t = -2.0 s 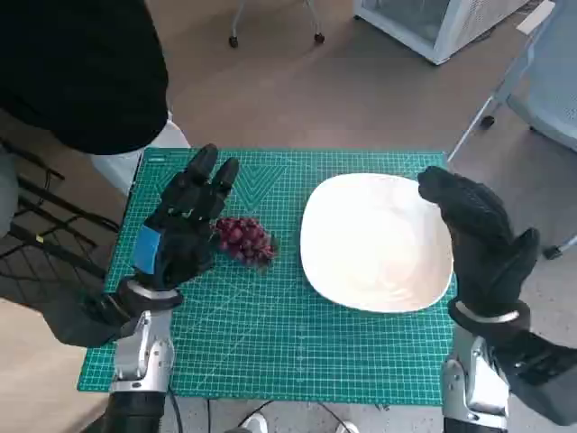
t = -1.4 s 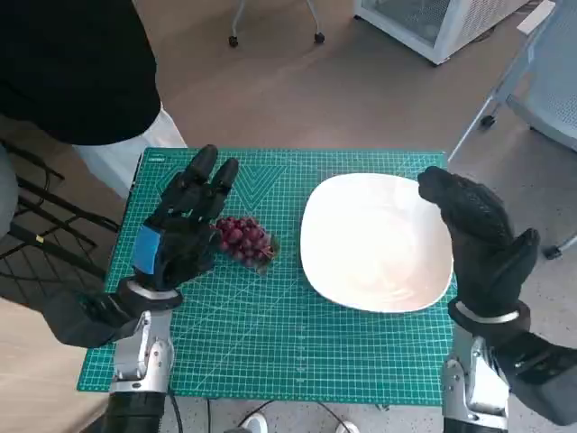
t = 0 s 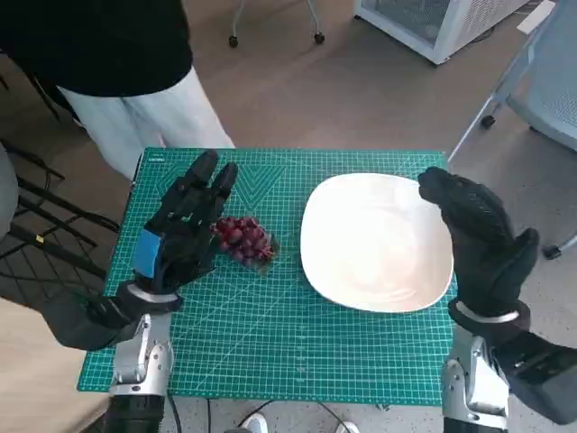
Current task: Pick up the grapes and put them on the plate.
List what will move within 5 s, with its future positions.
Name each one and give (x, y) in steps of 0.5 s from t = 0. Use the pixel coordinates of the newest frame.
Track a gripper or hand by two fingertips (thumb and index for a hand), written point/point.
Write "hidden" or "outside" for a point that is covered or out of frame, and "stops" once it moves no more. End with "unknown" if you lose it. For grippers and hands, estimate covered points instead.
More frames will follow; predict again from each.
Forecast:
left robot gripper: (217, 241)/(213, 152) (229, 242)/(224, 154) (232, 253)/(234, 161) (235, 256)/(242, 170) (241, 247)/(249, 179) (245, 243)/(252, 189) (244, 247)/(249, 200) (243, 247)/(249, 205) (243, 247)/(249, 204) stops
human hand: outside (144, 56)/(164, 65) (209, 57)/(226, 69) (252, 59)/(265, 71) (252, 60)/(261, 71) (253, 61)/(261, 71) (258, 60)/(266, 71) (252, 62)/(260, 75) (239, 67)/(247, 80) (226, 71)/(233, 86) (222, 71)/(228, 85)

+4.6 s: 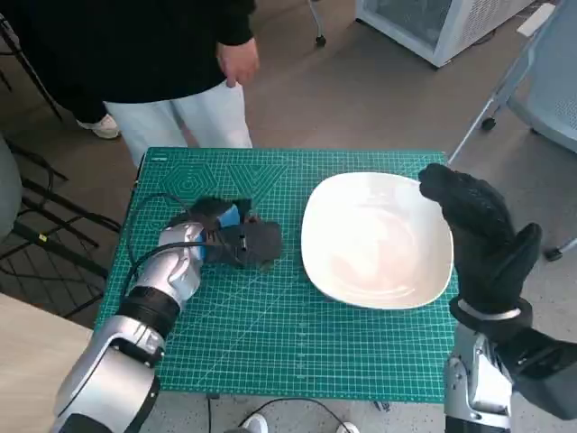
bunch of purple grapes: (234, 241) (236, 239) (238, 238) (240, 236) (240, 234) (241, 232) (242, 229) (235, 218) (234, 215) (265, 211) (309, 207)
left robot gripper: (243, 245)/(251, 204) (245, 242)/(252, 203) (247, 239)/(254, 202) (249, 236)/(255, 201) (250, 235)/(256, 200) (251, 234)/(258, 199) (252, 233)/(259, 198) (240, 233)/(250, 176) (235, 235)/(248, 167) (267, 231)/(282, 162) (314, 223)/(331, 159)
human hand: (224, 72)/(231, 87) (221, 71)/(228, 84) (219, 70)/(225, 82) (216, 69)/(222, 80) (234, 74)/(239, 84) (251, 78)/(255, 88) (268, 82)/(272, 92) (275, 86)/(279, 96) (277, 89)/(282, 99) stops

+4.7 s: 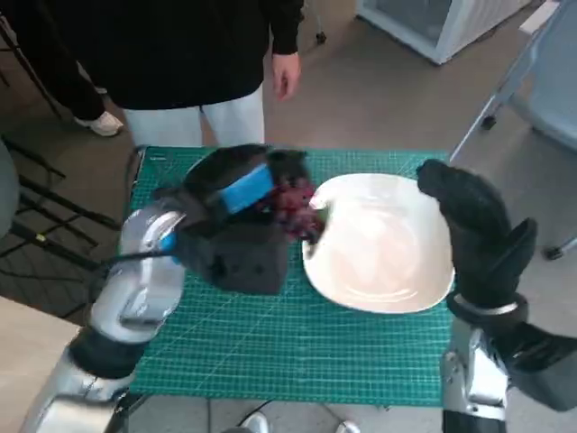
bunch of purple grapes: (285, 208) (326, 206) (367, 205) (398, 207) (393, 225) (385, 244) (379, 248) stops
left robot gripper: (288, 227)/(304, 159) (330, 220)/(349, 158) (372, 213)/(394, 158) (406, 208)/(430, 159) (406, 212)/(430, 168) (404, 217)/(432, 170) (388, 221)/(430, 159) (336, 203)/(357, 132) (269, 205)/(272, 131) (236, 215)/(234, 141) (228, 226)/(226, 151)
right black-gloved robot hand: (532, 220)/(425, 165) (541, 227)/(432, 169) (549, 234)/(439, 172) (556, 240)/(445, 175) (553, 239)/(444, 175) (550, 239)/(442, 175) (546, 237)/(438, 175) (544, 238)/(437, 176) (538, 241)/(433, 179) (530, 242)/(428, 182) (523, 242)/(423, 185)
human hand: (278, 91)/(282, 100) (276, 90)/(282, 100) (275, 90)/(281, 100) (275, 89)/(281, 99) (277, 88)/(282, 97) (279, 87)/(283, 96) (274, 87)/(279, 97) (272, 88)/(277, 98) (231, 87)/(241, 101) outside outside

